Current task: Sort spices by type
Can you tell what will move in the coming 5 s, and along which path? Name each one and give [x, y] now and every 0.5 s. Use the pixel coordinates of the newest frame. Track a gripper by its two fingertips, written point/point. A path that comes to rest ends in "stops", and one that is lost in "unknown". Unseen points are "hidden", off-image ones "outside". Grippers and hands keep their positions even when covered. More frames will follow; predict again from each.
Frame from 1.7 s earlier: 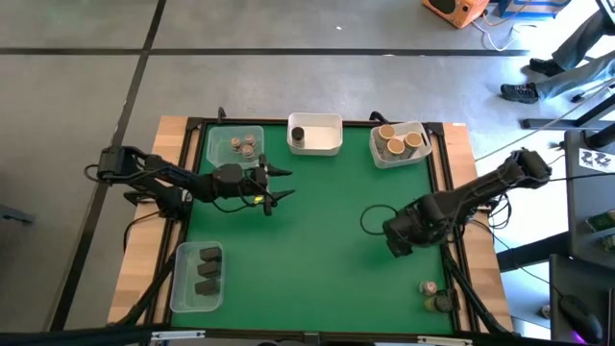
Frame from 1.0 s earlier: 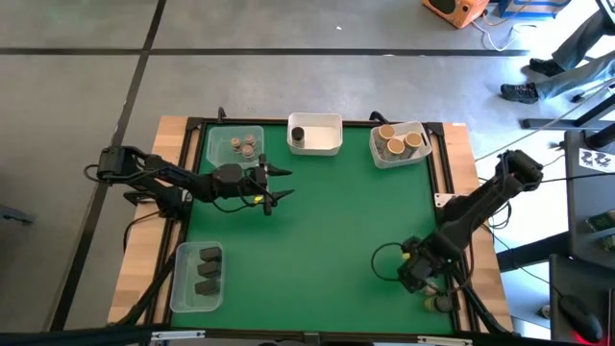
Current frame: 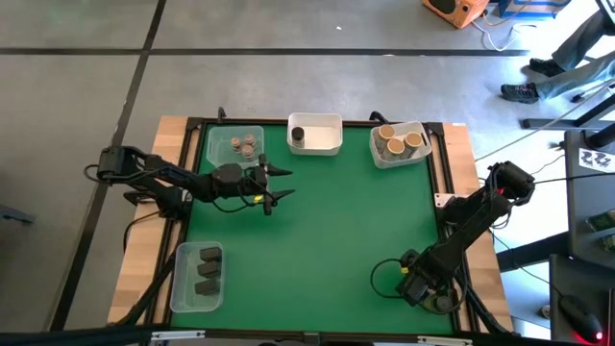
robot's right gripper: [423, 293]/[433, 284] [419, 289]/[428, 281] [400, 265]/[408, 258] [384, 244]/[393, 237] [375, 239]/[387, 231] [378, 233]/[389, 218] [399, 253]/[409, 238] [396, 250]/[402, 241] [395, 246]/[399, 240] [388, 246]/[393, 240] [380, 230]/[384, 222]

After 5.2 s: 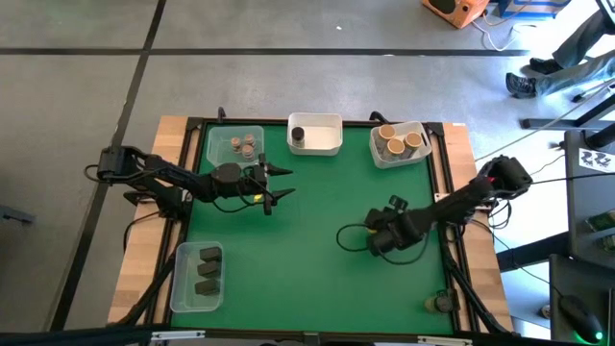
small pink-capped spice jar: hidden hidden hidden [332, 193] [332, 193] [328, 188] [310, 168] hidden hidden hidden hidden
robot's left gripper: [293, 174]/[295, 189] [293, 174]/[295, 190] [304, 175]/[306, 190] [331, 182]/[334, 195] [335, 186]/[338, 200] [335, 188]/[337, 197] [302, 157]/[306, 166] [249, 142]/[257, 147] [233, 143]/[241, 147] stops
robot's right gripper: [375, 224]/[379, 217] [349, 206]/[352, 198] [351, 202]/[354, 195] [361, 206]/[365, 200] [360, 204]/[365, 198] stops

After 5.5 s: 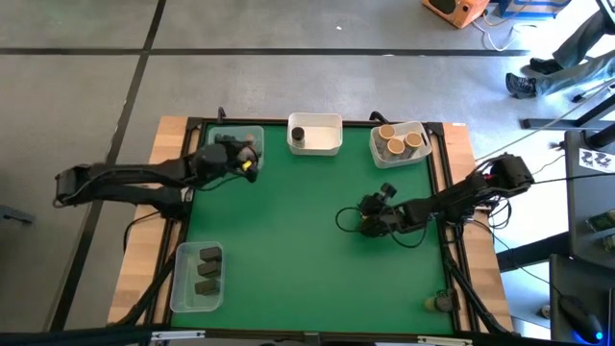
black-capped spice bottle: [438, 304] [438, 304] [438, 304] [438, 304] [438, 304] [438, 304] hidden hidden hidden [371, 218] [339, 160]
robot's left gripper: [251, 142]/[261, 151] [275, 165]/[282, 177] [296, 192]/[300, 206] [323, 210]/[326, 225] [323, 212]/[327, 226] [323, 211]/[327, 226] [323, 211]/[327, 226] [323, 211]/[327, 226] [311, 198]/[316, 213] [281, 182]/[288, 196] [274, 184]/[282, 197]
robot's right gripper: [358, 205]/[362, 198] [365, 225]/[368, 214] [396, 270]/[400, 248] [432, 297]/[438, 278] [441, 305]/[448, 285] [439, 312]/[445, 292] [439, 312]/[444, 291] [434, 303]/[438, 289] [408, 276]/[411, 262] [377, 224]/[379, 211] [346, 167]/[349, 155]

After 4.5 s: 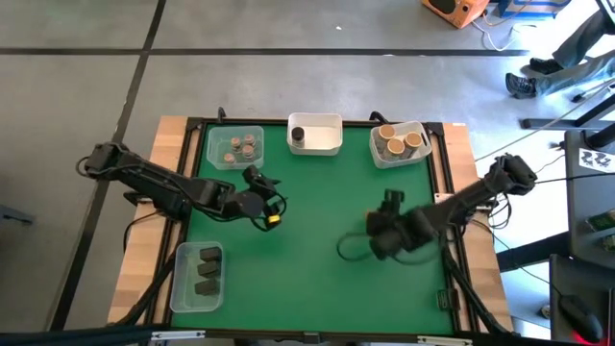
black-capped spice bottle: [371, 218] [339, 160] [327, 137] [326, 129] hidden hidden [322, 137] stops
robot's left gripper: [281, 182]/[288, 196] [274, 184]/[282, 197] [271, 186]/[279, 198] [271, 181]/[279, 193] [270, 177]/[279, 189] [270, 177]/[279, 189] [270, 177]/[279, 189] [283, 180]/[290, 193] [299, 188]/[304, 203] [307, 190]/[312, 206] [308, 189]/[313, 205]
robot's right gripper: [377, 224]/[379, 211] [346, 167]/[349, 155] [335, 123]/[340, 110] [331, 129]/[335, 118] [329, 136]/[333, 123] [332, 130]/[338, 109] [343, 149]/[346, 125] [371, 210]/[372, 186] [396, 257]/[400, 233] [431, 293]/[432, 267] [445, 317]/[443, 289]

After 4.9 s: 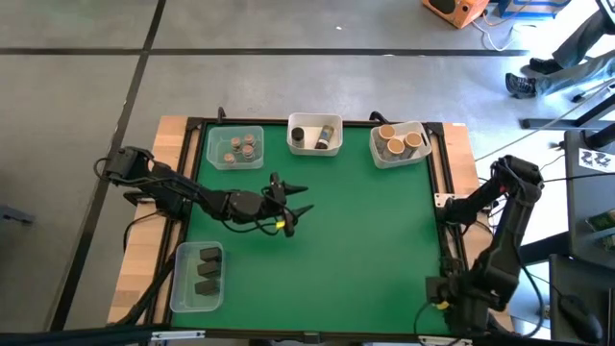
robot's left gripper: [308, 190]/[313, 205] [308, 189]/[313, 205] [308, 189]/[313, 205] [308, 190]/[313, 205] [308, 189]/[313, 205] [307, 192]/[312, 207] [297, 200]/[301, 214] [293, 211]/[297, 226] [292, 219]/[296, 234] [302, 219]/[304, 235] [312, 207]/[317, 222]
robot's right gripper: [444, 316]/[441, 288] [448, 317]/[447, 289] [450, 315]/[449, 288] [452, 314]/[451, 287] [440, 305]/[442, 286] [401, 271]/[402, 253] [372, 238]/[373, 221] [354, 238]/[357, 221] [348, 243]/[351, 222] [377, 254]/[379, 231] [384, 256]/[388, 236]

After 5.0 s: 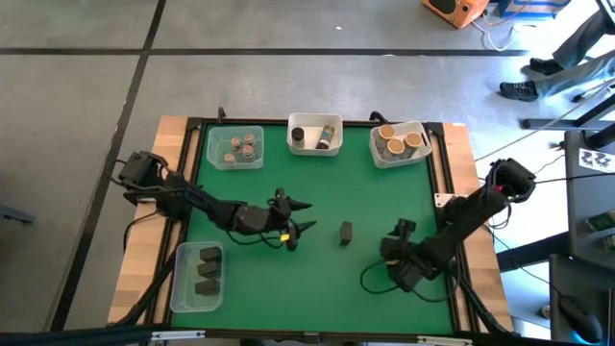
dark rectangular spice box: [346, 234] [346, 234] [346, 234] [346, 234] [345, 236] [345, 235] [322, 242] [283, 254] [242, 263] [206, 264] [191, 264]
robot's left gripper: [312, 207]/[317, 222] [317, 198]/[324, 217] [346, 216]/[349, 242] [349, 224]/[352, 248] [348, 221]/[350, 246] [349, 222]/[350, 245] [347, 230]/[348, 247] [301, 245]/[302, 265] [247, 254]/[248, 273] [209, 257]/[211, 275] [196, 250]/[199, 268]
robot's right gripper: [384, 256]/[388, 236] [384, 254]/[389, 233] [381, 254]/[386, 233] [379, 253]/[385, 233] [379, 253]/[384, 233] [378, 253]/[384, 233] [377, 252]/[383, 232] [373, 251]/[379, 231] [368, 248]/[376, 228] stops

